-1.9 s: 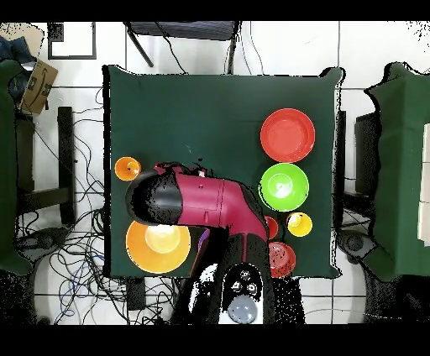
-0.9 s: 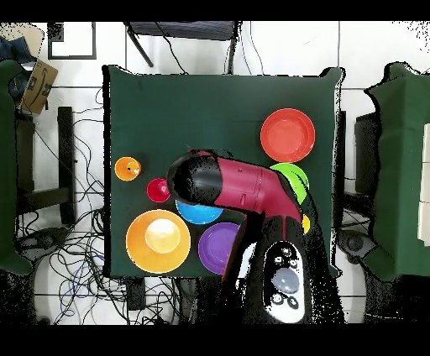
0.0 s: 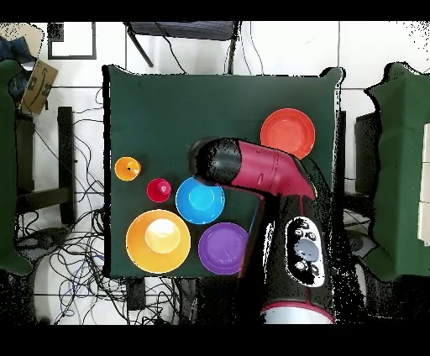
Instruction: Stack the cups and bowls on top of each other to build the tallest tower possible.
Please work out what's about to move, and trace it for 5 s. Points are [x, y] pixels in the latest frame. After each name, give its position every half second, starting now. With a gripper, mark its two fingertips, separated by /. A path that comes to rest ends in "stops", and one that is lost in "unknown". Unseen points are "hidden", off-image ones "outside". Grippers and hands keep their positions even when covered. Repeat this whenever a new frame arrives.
robot gripper: [206, 165]/[222, 168] [207, 164]/[224, 167] [203, 163]/[219, 165] [202, 163]/[218, 165] [200, 159]/[216, 162] [204, 148]/[220, 151] [227, 134]/[243, 138] [242, 126]/[258, 130] [241, 122]/[257, 126] [236, 121]/[252, 125] [240, 119]/[256, 123]

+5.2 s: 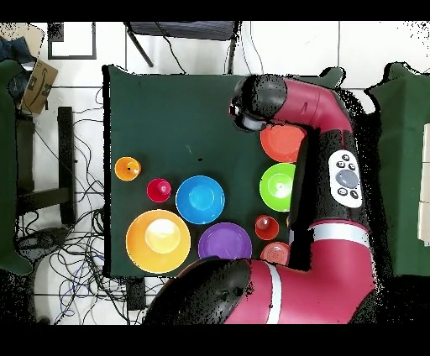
robot gripper: [241, 118]/[257, 122] [245, 117]/[261, 120] [251, 119]/[267, 121] [256, 122]/[272, 124] [253, 126]/[269, 128] [247, 127]/[263, 129] [248, 128]/[264, 130] [247, 130]/[263, 132] [250, 137]/[266, 139] [251, 145]/[266, 146] [251, 148]/[264, 151]

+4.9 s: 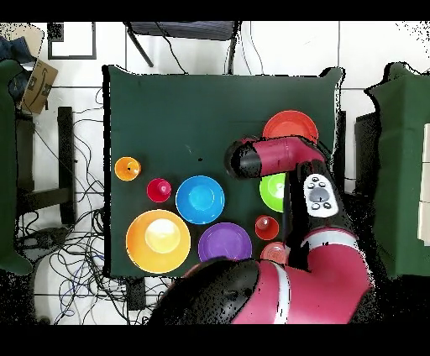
large red bowl: [290, 138] [283, 135] [279, 130] [280, 120] stops
robot gripper: [250, 148]/[265, 150] [255, 151]/[263, 155] [259, 154]/[267, 157] [257, 156]/[271, 161] [256, 155]/[270, 159] [254, 152]/[268, 156] [252, 153]/[267, 156] [250, 151]/[265, 154] [247, 149]/[263, 151] stops

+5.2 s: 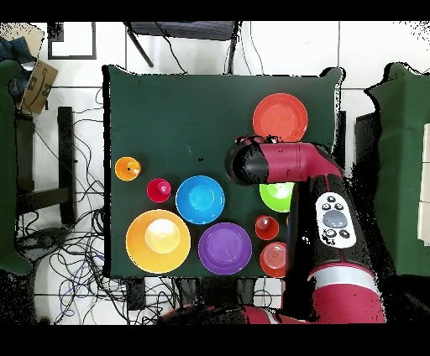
robot gripper: [247, 148]/[263, 151] [247, 148]/[263, 151] [247, 148]/[262, 151] [246, 148]/[262, 151] [244, 154]/[259, 157] [241, 166]/[257, 170] [241, 175]/[256, 180] [239, 179]/[254, 185] [239, 184]/[253, 190] [243, 185]/[258, 191] [243, 185]/[258, 191]

